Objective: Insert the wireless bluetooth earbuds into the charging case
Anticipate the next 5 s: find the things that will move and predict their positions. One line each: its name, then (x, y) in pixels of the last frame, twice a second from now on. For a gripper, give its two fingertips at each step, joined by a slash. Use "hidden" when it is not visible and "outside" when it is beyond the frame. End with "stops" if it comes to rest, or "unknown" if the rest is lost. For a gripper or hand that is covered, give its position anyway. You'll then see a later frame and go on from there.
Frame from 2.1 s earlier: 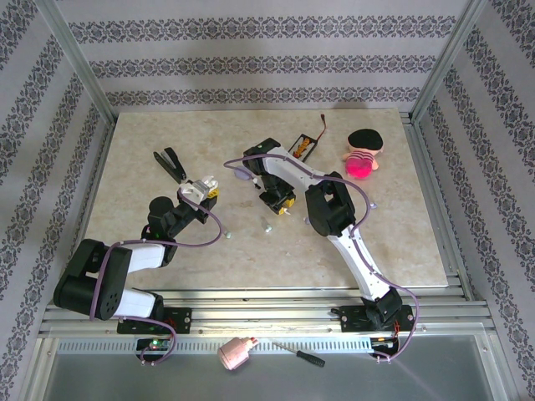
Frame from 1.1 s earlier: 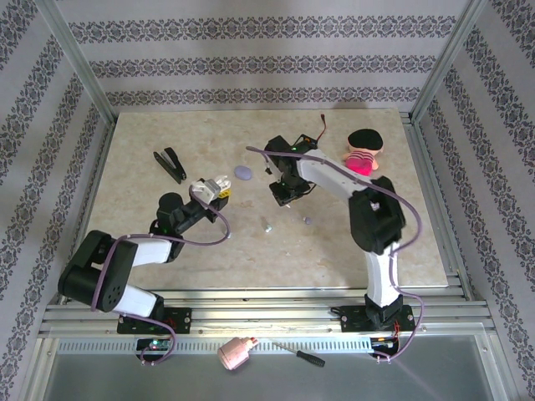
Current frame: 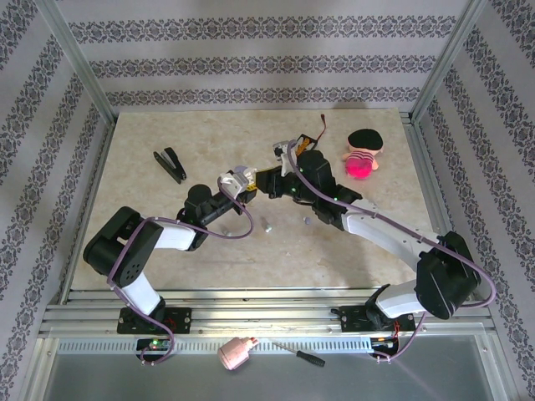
robot's right gripper: (253, 172)/(257, 171) (249, 170)/(253, 169) (249, 169)/(253, 168) (251, 170)/(255, 169) (251, 169)/(259, 168) (263, 168)/(272, 167) (260, 173)/(268, 172) (257, 178)/(265, 177) (260, 178)/(269, 177) (255, 181)/(263, 179) (264, 176)/(273, 174)

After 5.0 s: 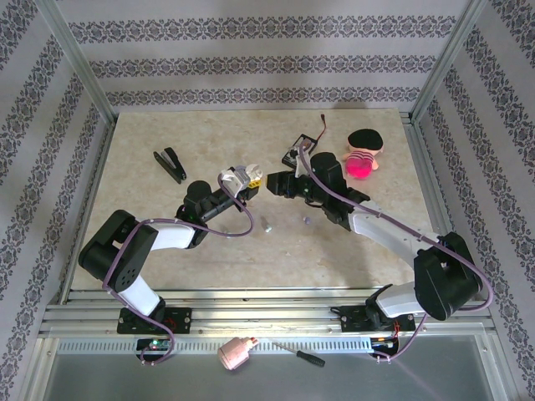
white charging case: (254, 172) (252, 171) (253, 173) (253, 177) (252, 182) (253, 186) (253, 190) (256, 199) (257, 200) hidden hidden
robot's left gripper: (259, 174)/(262, 179) (260, 175)/(263, 180) (260, 176)/(263, 180) (258, 181)/(260, 186) (256, 181)/(258, 186) (254, 183)/(257, 188) (257, 187)/(260, 192) (261, 198)/(263, 203) (262, 201)/(263, 206) (260, 198)/(263, 209) (241, 193)/(256, 217)
robot's right gripper: (264, 176)/(273, 174) (255, 178)/(264, 176) (249, 180)/(263, 175) (269, 173)/(292, 168) (244, 162)/(268, 159) (246, 175)/(271, 172) (261, 185)/(283, 170) (268, 210)/(270, 187) (259, 204)/(258, 191) (258, 202)/(257, 194) (263, 170)/(267, 165)

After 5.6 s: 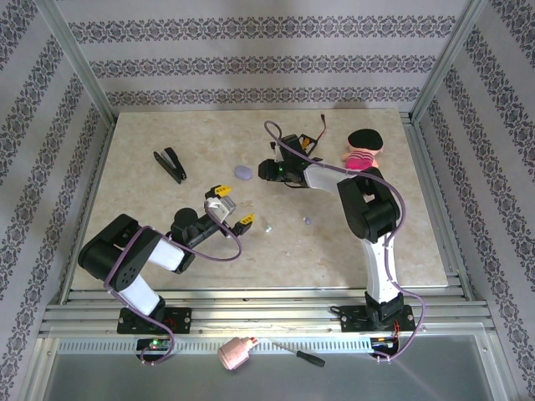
purple charging case: (242, 173) (242, 173) (242, 173) hidden hidden hidden hidden hidden hidden (245, 216) (245, 216)
robot's left gripper: (234, 189)/(253, 213) (236, 185)/(255, 208) (221, 160)/(246, 172) (226, 158)/(250, 161) (234, 169)/(255, 171) (237, 171)/(252, 173) (237, 185)/(250, 188) (243, 209)/(257, 215) (240, 209)/(260, 218) (201, 207)/(227, 206) (193, 206)/(220, 204)
robot's right gripper: (259, 168)/(265, 169) (270, 168)/(284, 171) (283, 171)/(307, 165) (264, 184)/(286, 172) (265, 187)/(287, 175) (266, 188)/(287, 177) (276, 186)/(298, 176) (280, 186)/(301, 178) (275, 192)/(295, 179) (247, 205)/(262, 185) (242, 218)/(250, 202)

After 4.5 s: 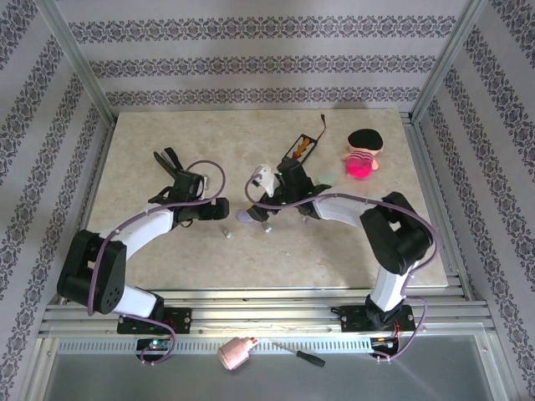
purple charging case: (245, 216) (245, 216) (246, 211) (248, 207) (269, 195) (267, 206) (266, 215) stops
robot's left gripper: (201, 207)/(227, 206) (193, 206)/(219, 204) (191, 206)/(218, 205) (192, 202)/(219, 203) (233, 196)/(250, 214) (264, 209)/(266, 228) (266, 216)/(266, 230) (266, 214)/(267, 227) stops
robot's right gripper: (247, 206)/(261, 185) (242, 218)/(250, 202) (245, 217)/(249, 208) (249, 213)/(253, 204) (270, 201)/(274, 192) (270, 220)/(272, 210) (269, 221)/(270, 211) (267, 221)/(267, 212) (267, 222)/(267, 212) (266, 221)/(267, 203) (268, 215)/(271, 196)

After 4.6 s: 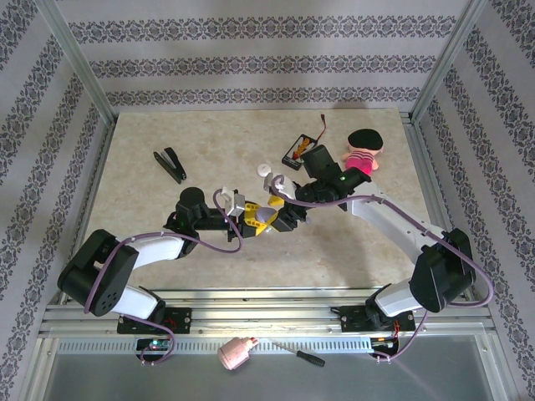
purple charging case: (265, 215) (264, 216) (265, 214) (261, 207) (257, 200) (255, 196) (255, 196) (255, 196) (255, 196) (251, 195) (238, 190)
robot's left gripper: (267, 216)/(267, 225) (266, 216)/(266, 226) (265, 217)/(266, 226) (259, 205)/(261, 213) (255, 200)/(257, 208) (255, 200)/(257, 209) (255, 200)/(257, 209) (255, 200)/(257, 209) (255, 200)/(257, 209) (252, 198)/(254, 207) (239, 194)/(242, 202)
robot's right gripper: (266, 220)/(268, 202) (268, 212)/(272, 193) (269, 205)/(276, 182) (291, 186)/(312, 164) (323, 185)/(342, 188) (303, 216)/(318, 220) (300, 217)/(314, 219) (297, 214)/(310, 216) (291, 217)/(303, 218) (280, 211)/(292, 211) (281, 210)/(293, 205)

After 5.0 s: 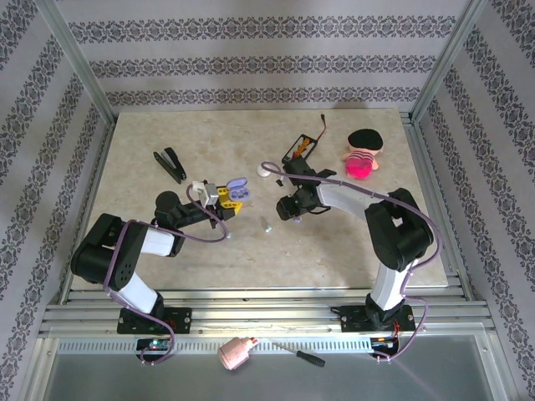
purple charging case: (238, 190) (236, 189) (235, 188) (233, 187) (233, 187) (233, 187) (230, 185) (225, 183) stops
purple earbud: (297, 219) (296, 224) (295, 228) (294, 233) (290, 237) (287, 241) (286, 246) (286, 251) hidden hidden hidden
robot's left gripper: (239, 194)/(242, 202) (238, 193)/(241, 201) (236, 192)/(240, 200) (235, 191)/(238, 199) (235, 191)/(238, 199) (235, 191)/(238, 199) (233, 191)/(237, 199) (225, 187)/(230, 194) stops
robot's right gripper: (281, 210)/(294, 205) (285, 221)/(298, 215) (286, 220)/(300, 214) (279, 228)/(293, 224) (272, 235)/(285, 231) (266, 242)/(277, 236) (261, 254)/(272, 246) (268, 246)/(280, 240) (270, 251)/(282, 254) (269, 249)/(279, 253) (272, 240)/(282, 243)

